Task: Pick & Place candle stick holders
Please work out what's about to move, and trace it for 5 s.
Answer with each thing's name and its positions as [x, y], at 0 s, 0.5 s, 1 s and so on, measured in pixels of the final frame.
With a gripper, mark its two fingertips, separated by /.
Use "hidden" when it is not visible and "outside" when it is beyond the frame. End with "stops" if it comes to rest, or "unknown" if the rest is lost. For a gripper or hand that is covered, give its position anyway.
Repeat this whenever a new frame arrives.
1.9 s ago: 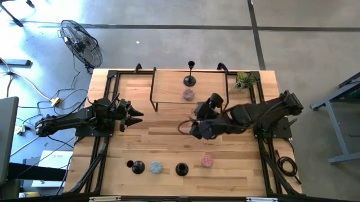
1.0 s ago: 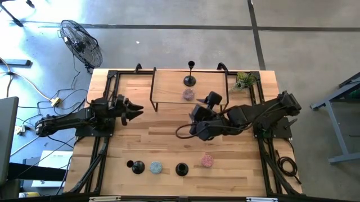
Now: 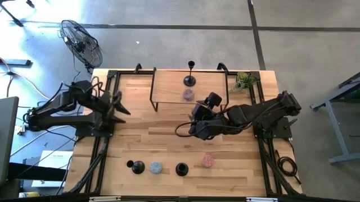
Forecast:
robot's left gripper: [132, 115]/[127, 122] [138, 132]/[132, 140] [134, 157]/[129, 166] [125, 166]/[119, 175] [128, 158]/[125, 167] [124, 160]/[123, 168] [126, 160]/[125, 169] [130, 162]/[131, 170] [134, 161]/[135, 170] [136, 159]/[137, 168] [137, 161]/[137, 166]
robot's right gripper: [189, 115]/[196, 102] [188, 119]/[196, 106] [188, 123]/[195, 110] [188, 124]/[195, 110] [188, 124]/[195, 111] [187, 126]/[194, 113] [187, 127]/[194, 114] [187, 130]/[193, 116] [186, 133]/[191, 118] [186, 134]/[192, 120] [187, 136]/[192, 122]

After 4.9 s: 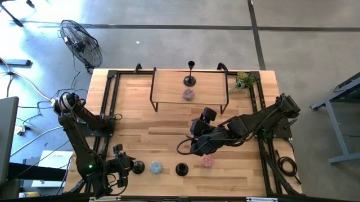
tall black candlestick holder: [136, 167] [135, 167] [135, 155] [138, 125] [145, 95] [153, 71] [161, 58] [166, 68] [165, 69] stops
robot's left gripper: [136, 160]/[137, 167] [137, 162]/[138, 166] [135, 153]/[136, 157] [138, 124]/[139, 128] [140, 89]/[142, 93] [149, 53]/[151, 57] [155, 45]/[156, 47] [166, 56]/[167, 59] [166, 59]/[167, 61] [168, 62]/[169, 64] [166, 65]/[168, 71]
robot's right gripper: [187, 136]/[192, 121] [187, 136]/[192, 122] [185, 141]/[189, 126] [183, 148]/[186, 131] [184, 148]/[188, 132] [184, 146]/[188, 130] stops

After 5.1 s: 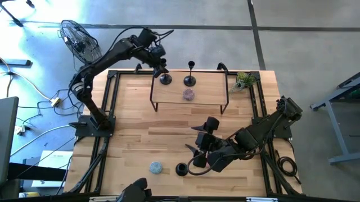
robot's left gripper: [166, 65]/[168, 71] [166, 60]/[168, 67] [167, 53]/[169, 61] [152, 47]/[152, 58] [136, 88]/[132, 98] [139, 124]/[130, 132] [148, 123]/[143, 132] [149, 126]/[143, 137] [148, 141]/[136, 155] [143, 152]/[131, 167] [150, 147]/[145, 163]
robot's right gripper: [186, 144]/[191, 129] [186, 144]/[191, 129] [186, 144]/[191, 129] [187, 145]/[192, 130] [194, 154]/[198, 139] [194, 153]/[198, 137] [193, 150]/[197, 135] [193, 150]/[197, 135] [193, 150]/[197, 135] [193, 150]/[197, 135] [191, 154]/[195, 139]

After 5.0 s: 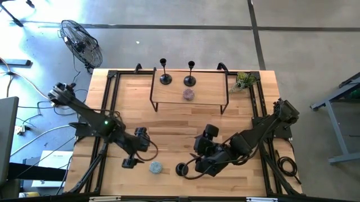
robot's left gripper: [150, 147]/[145, 163] [151, 158]/[144, 174] [155, 155]/[150, 171] [156, 158]/[152, 174] [156, 158]/[152, 173] [156, 160]/[151, 175] [158, 160]/[153, 175] [159, 162]/[154, 177] [160, 162]/[155, 177] stops
robot's right gripper: [191, 154]/[195, 139] [189, 156]/[193, 141] [189, 158]/[192, 143] [189, 163]/[192, 148] [191, 167]/[193, 150] [191, 168]/[194, 152] [191, 168]/[194, 152] [192, 170]/[195, 153] [193, 171]/[196, 154] stops

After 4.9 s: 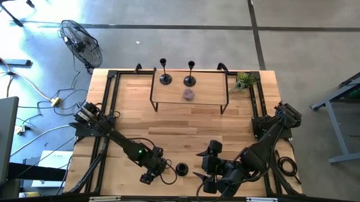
blue glass candle holder: hidden hidden hidden hidden hidden hidden [159, 107] [161, 92] [166, 88] stops
robot's left gripper: [162, 163]/[156, 178] [161, 165]/[157, 176] [159, 165]/[156, 176] [156, 156]/[153, 168] [156, 147]/[154, 160] [159, 138]/[157, 152] [162, 107]/[161, 121] [162, 85]/[164, 96] [168, 85]/[169, 95] [169, 84]/[171, 94] [167, 87]/[169, 97]
robot's right gripper: [194, 172]/[196, 156] [194, 172]/[196, 156] [194, 172]/[196, 156] [198, 179]/[200, 162] [204, 189]/[206, 171] [201, 191]/[203, 175] [196, 195]/[199, 178] [191, 192]/[195, 175] [185, 198]/[189, 180] [185, 198]/[189, 180] [183, 197]/[186, 178]

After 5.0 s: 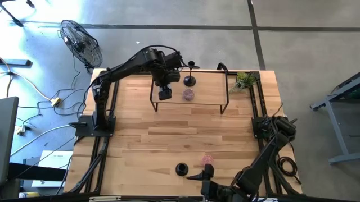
blue glass candle holder: [166, 87] [166, 93] [166, 92] [166, 95] stops
robot's left gripper: [167, 87]/[169, 97] [169, 92]/[170, 102] [169, 92]/[170, 102] [167, 95]/[168, 105] [168, 97]/[169, 106] stops
robot's right gripper: [183, 197]/[186, 178] [181, 197]/[184, 179] [182, 198]/[184, 179] [182, 198]/[184, 179] [182, 198]/[184, 179] [182, 198]/[184, 179] [189, 196]/[192, 178] [201, 194]/[206, 176] [201, 194]/[207, 175] [204, 192]/[211, 174] [204, 189]/[212, 171]

